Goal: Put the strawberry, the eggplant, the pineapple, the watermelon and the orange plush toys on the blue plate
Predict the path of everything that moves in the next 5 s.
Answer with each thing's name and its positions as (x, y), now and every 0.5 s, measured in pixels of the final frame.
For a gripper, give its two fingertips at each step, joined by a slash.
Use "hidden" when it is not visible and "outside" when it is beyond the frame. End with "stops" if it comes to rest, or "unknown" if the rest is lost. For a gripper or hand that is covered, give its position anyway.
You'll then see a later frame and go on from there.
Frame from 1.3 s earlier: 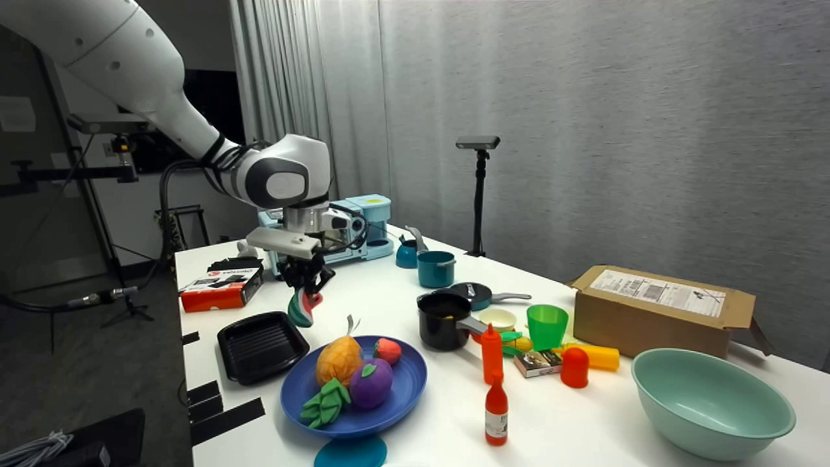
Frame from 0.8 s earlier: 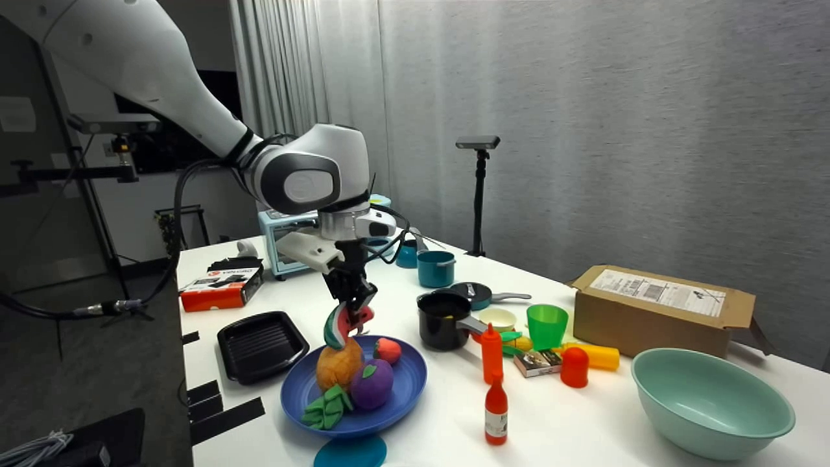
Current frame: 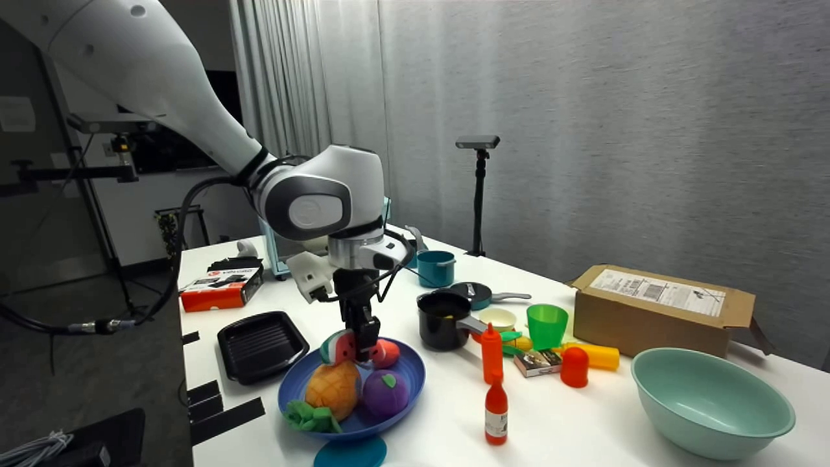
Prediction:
gripper: (363, 360)/(355, 348) (361, 355)/(345, 331) (353, 352)/(345, 323) (331, 375)/(333, 339) (331, 375)/(333, 339) (333, 398)/(339, 358) outside/(359, 435) outside/(388, 465) outside outside outside

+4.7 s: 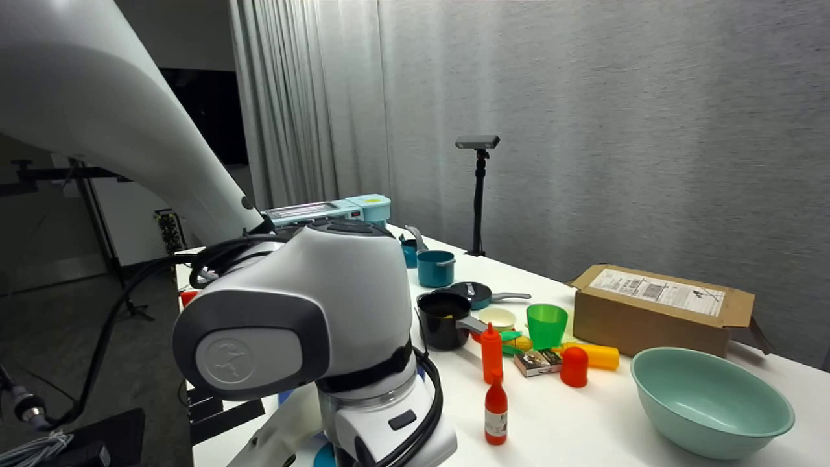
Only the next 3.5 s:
round orange plush: hidden hidden (416, 395) (402, 330) (384, 335) (387, 347) (389, 359) (392, 370)
gripper: outside outside (418, 409)/(418, 397) (404, 342)/(402, 332) (389, 346)/(386, 339) (400, 370)/(397, 363) (395, 371)/(388, 357) (392, 372)/(376, 341)

